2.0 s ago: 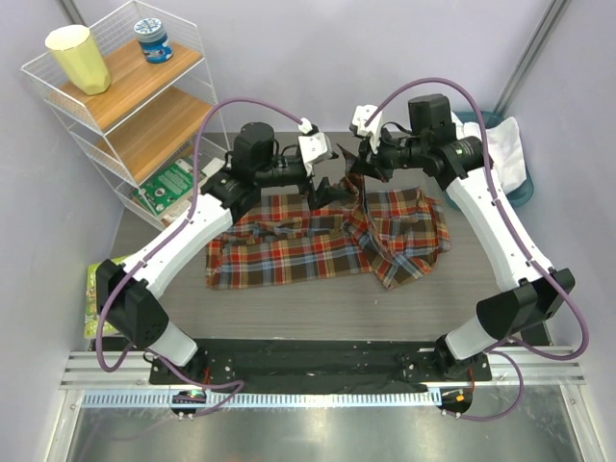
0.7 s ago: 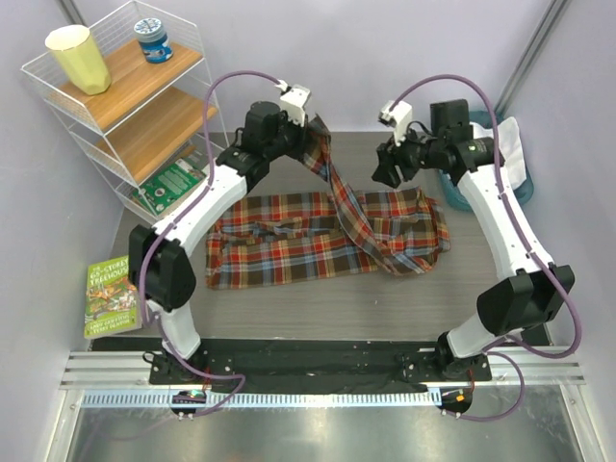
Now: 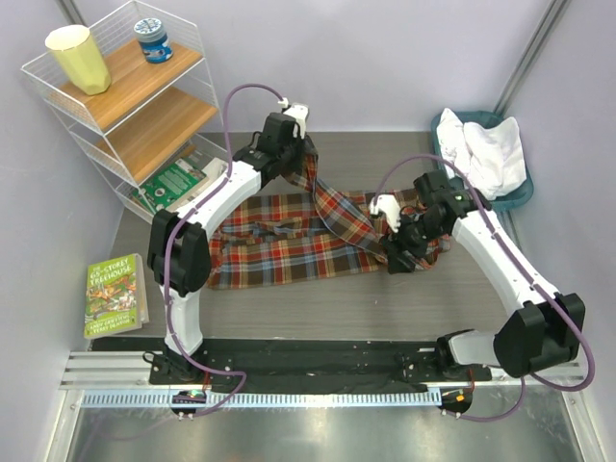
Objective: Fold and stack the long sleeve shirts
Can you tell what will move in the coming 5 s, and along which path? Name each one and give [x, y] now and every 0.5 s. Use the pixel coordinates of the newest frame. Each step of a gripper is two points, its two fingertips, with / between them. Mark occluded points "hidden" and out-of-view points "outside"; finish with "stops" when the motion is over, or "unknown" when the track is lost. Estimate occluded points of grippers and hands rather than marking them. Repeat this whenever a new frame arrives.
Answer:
robot's left gripper: [299, 159]/[299, 159] [301, 159]/[301, 159] [303, 159]/[303, 160] [302, 150]/[303, 150] [302, 154]/[303, 154] [303, 154]/[303, 154] [304, 158]/[304, 158] [268, 209]/[268, 209] [242, 242]/[238, 255] [232, 218]/[233, 239] [246, 229]/[250, 243]
robot's right gripper: [388, 271]/[395, 252] [388, 250]/[389, 248] [377, 263]/[386, 245] [389, 244]/[389, 244] [407, 222]/[408, 221] [406, 214]/[414, 205] [421, 231]/[433, 222] [425, 257]/[430, 254] [425, 259]/[430, 256] [419, 243]/[430, 234] [381, 224]/[388, 217]

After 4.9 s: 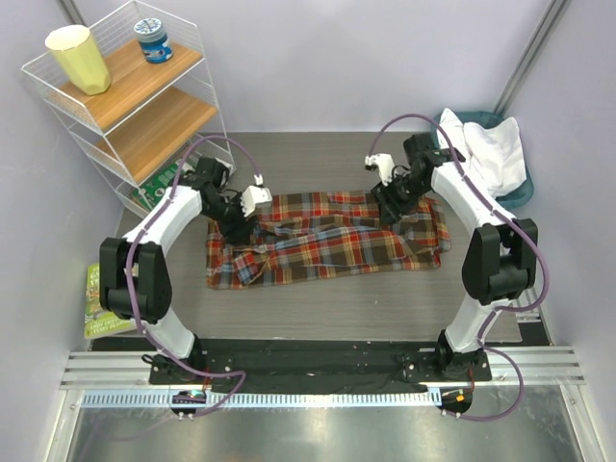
plaid long sleeve shirt: [324, 238] [324, 238] [324, 238] [324, 238] [325, 234] [326, 227] [327, 226] [326, 227] [327, 228] [326, 232] [324, 238]
robot's left gripper: [246, 229]/[250, 243] [240, 248]/[234, 277] [249, 248]/[240, 273] [258, 259]/[258, 260] [306, 146]/[306, 147] [328, 124]/[328, 124] [333, 115]/[333, 115] [332, 122]/[332, 122] [333, 118]/[333, 118] [302, 147]/[302, 147] [270, 215]/[270, 215]
robot's right gripper: [382, 224]/[389, 216] [372, 239]/[379, 232] [371, 243]/[378, 236] [372, 241]/[380, 234] [401, 205]/[416, 196] [407, 207]/[418, 199] [379, 229]/[393, 219] [364, 218]/[379, 210] [360, 215]/[363, 214] [390, 207]/[390, 207] [375, 232]/[376, 232]

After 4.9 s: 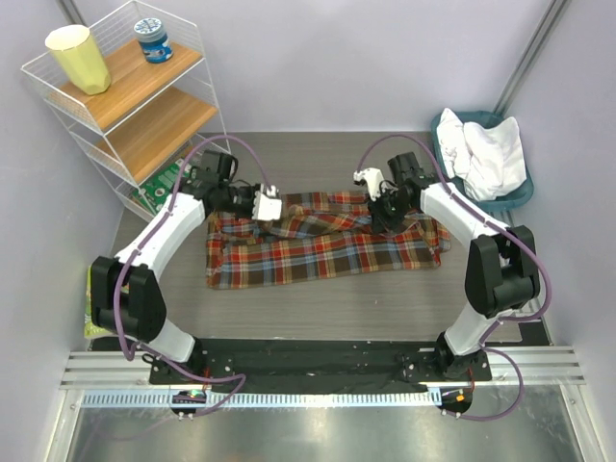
plaid long sleeve shirt: [324, 238] [324, 238] [324, 238] [324, 238] [324, 238] [324, 238] [324, 238] [324, 238] [324, 238] [311, 237] [303, 231]
robot's left gripper: [271, 208]/[271, 209] [271, 198]/[271, 199] [254, 229]/[248, 247] [239, 229]/[239, 249] [249, 247]/[259, 254] [251, 254]/[262, 258] [258, 225]/[258, 225] [233, 224]/[244, 228] [230, 240]/[238, 247] [225, 278]/[230, 287] [244, 253]/[249, 264]
robot's right gripper: [376, 231]/[376, 231] [372, 242]/[372, 242] [366, 256]/[373, 248] [354, 245]/[362, 233] [337, 220]/[345, 212] [338, 219]/[347, 211] [360, 204]/[370, 197] [372, 217]/[381, 210] [384, 251]/[392, 246] [373, 224]/[380, 219] [376, 189]/[384, 183]

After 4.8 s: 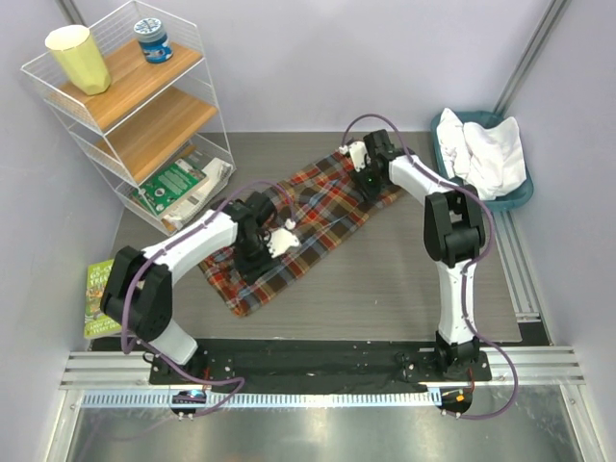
plaid long sleeve shirt: [301, 230] [306, 233] [321, 239] [332, 242] [327, 234] [325, 232] [328, 231] stops
robot's left gripper: [248, 273]/[252, 284] [242, 263]/[245, 272] [314, 298]/[314, 308] [291, 261]/[303, 292] [261, 248]/[282, 273] [277, 266]/[287, 283] [279, 285]/[286, 293] [291, 283]/[302, 300] [272, 299]/[269, 327] [289, 299]/[279, 326] [296, 313]/[294, 316]
robot's right gripper: [367, 199]/[374, 194] [383, 189]/[392, 184] [392, 200]/[401, 196] [352, 227]/[358, 223] [339, 217]/[344, 210] [349, 209]/[359, 201] [357, 254]/[364, 250] [371, 244]/[379, 238] [392, 321]/[390, 295] [388, 332]/[380, 313] [372, 313]/[372, 312]

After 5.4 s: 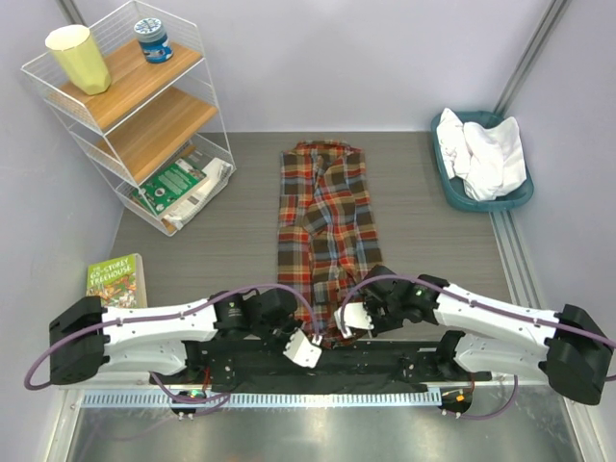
plaid long sleeve shirt: [326, 240] [324, 231] [325, 223] [326, 215] [327, 209] [326, 210] [326, 210] [326, 211] [326, 211] [326, 212] [326, 222]
robot's left gripper: [295, 335]/[295, 336] [291, 308]/[291, 308] [293, 248]/[293, 248] [292, 218]/[292, 218] [290, 192]/[293, 204] [280, 198]/[292, 205] [301, 256]/[315, 249] [285, 262]/[298, 254] [299, 271]/[310, 261] [302, 252]/[311, 245] [297, 227]/[305, 215]
robot's right gripper: [375, 323]/[375, 323] [367, 303]/[367, 303] [366, 241]/[366, 241] [363, 213]/[363, 213] [361, 200]/[363, 188] [355, 194]/[359, 191] [334, 255]/[338, 257] [341, 248]/[351, 253] [338, 263]/[346, 269] [330, 245]/[337, 248] [323, 229]/[329, 233]

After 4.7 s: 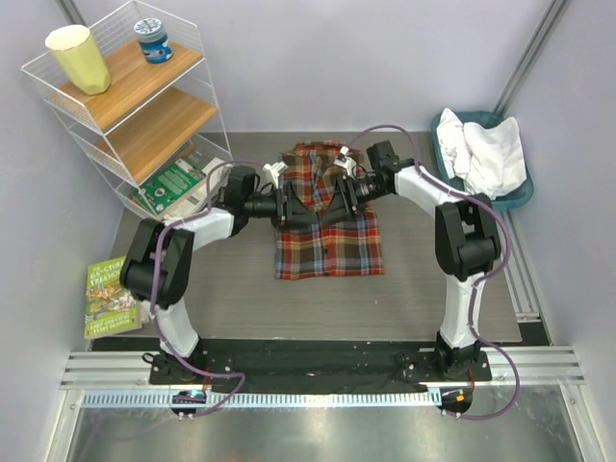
plaid long sleeve shirt: [326, 212] [326, 228] [326, 243] stops
robot's left gripper: [308, 226]/[317, 220] [296, 228]/[304, 216] [278, 240]/[291, 235] [265, 228]/[279, 230] [263, 227]/[278, 230] [272, 224]/[283, 227] [274, 223]/[274, 223] [271, 221]/[283, 223] [276, 214]/[287, 217] [276, 213]/[277, 213] [263, 213]/[282, 228]
robot's right gripper: [323, 222]/[329, 223] [325, 234]/[329, 238] [327, 248]/[333, 250] [361, 224]/[367, 224] [362, 227]/[369, 227] [363, 224]/[369, 224] [372, 222]/[372, 222] [370, 216]/[377, 216] [367, 208]/[373, 208] [373, 210]/[373, 210] [370, 200]/[381, 198]

